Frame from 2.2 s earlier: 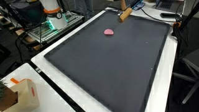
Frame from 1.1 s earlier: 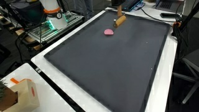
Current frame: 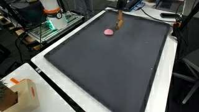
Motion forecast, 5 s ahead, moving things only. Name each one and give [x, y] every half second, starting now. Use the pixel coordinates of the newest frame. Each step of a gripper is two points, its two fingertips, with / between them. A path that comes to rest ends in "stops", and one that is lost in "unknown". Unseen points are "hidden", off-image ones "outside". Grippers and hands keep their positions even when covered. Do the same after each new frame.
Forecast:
wooden roller: [120, 20] [121, 21] [121, 22] [118, 24] [111, 28] [104, 28] [98, 25] [98, 23] [98, 20] [99, 17] [104, 14]
gripper: [126, 7]/[119, 6] [128, 7]/[121, 7] [126, 8]/[120, 7] [122, 11]/[116, 9] [109, 16]/[106, 14] [100, 16]/[96, 14] [95, 12]/[91, 11] [94, 11]/[89, 10] [99, 8]/[93, 7] [101, 3]/[95, 3] outside

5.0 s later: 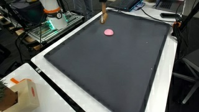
wooden roller: [104, 14] [110, 14] [113, 14] [115, 14] [115, 15] [112, 20] [108, 26] [107, 29] [107, 30] [108, 30] [109, 30]
gripper: outside outside outside outside outside [116, 6]/[110, 6] [112, 13]/[105, 13] [110, 16]/[103, 16] [111, 16]/[104, 17] [112, 16]/[105, 17] [112, 17]/[106, 17]

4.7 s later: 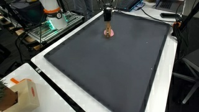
wooden roller: [108, 30] [109, 30] [110, 30] [111, 30] [113, 30] [115, 30] [120, 28] [123, 23] [122, 14] [115, 10] [109, 14]
gripper: [112, 16]/[105, 17] [113, 17]/[106, 17] [113, 17]/[107, 18] [114, 17]/[108, 17] [116, 16]/[109, 17] [118, 15]/[112, 16] [123, 14]/[116, 15] [126, 8]/[119, 10] outside outside outside

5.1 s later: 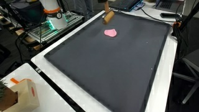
wooden roller: [108, 15] [106, 20] [107, 23] [106, 26] [105, 28] [105, 30] [108, 30] [112, 31] [117, 28] [119, 23] [119, 21]
gripper: outside [104, 6]/[99, 5] [102, 10]/[100, 9] [101, 13]/[100, 12] [100, 17]/[100, 15] [100, 19]/[100, 16] [104, 19]/[103, 16] [108, 19]/[107, 17] [115, 13]/[112, 13] [120, 6]/[114, 6] outside/[118, 1]

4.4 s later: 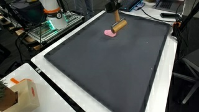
wooden roller: [118, 24] [119, 22] [120, 20] [120, 18] [123, 20] [124, 22] [122, 24] [120, 25] [118, 21] [115, 13] [113, 5]
gripper: [119, 8]/[113, 8] [124, 0]/[117, 1] [125, 0]/[118, 1] [125, 4]/[119, 5] [128, 5]/[123, 7] [128, 8]/[124, 10] [126, 11]/[122, 12] [125, 11]/[120, 13] [123, 7]/[118, 8] outside outside

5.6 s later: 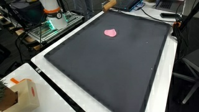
wooden roller: [108, 3] [107, 3] [106, 7] [106, 15] [107, 19] [108, 24] [109, 26] [109, 27] [110, 27] [110, 28] [111, 30]
gripper: outside outside outside [108, 5]/[104, 3] [109, 13]/[106, 10] [109, 14]/[106, 12] [110, 15]/[108, 13] [112, 15]/[109, 13] [112, 15]/[109, 14] [112, 16]/[110, 14] [113, 17]/[110, 16]

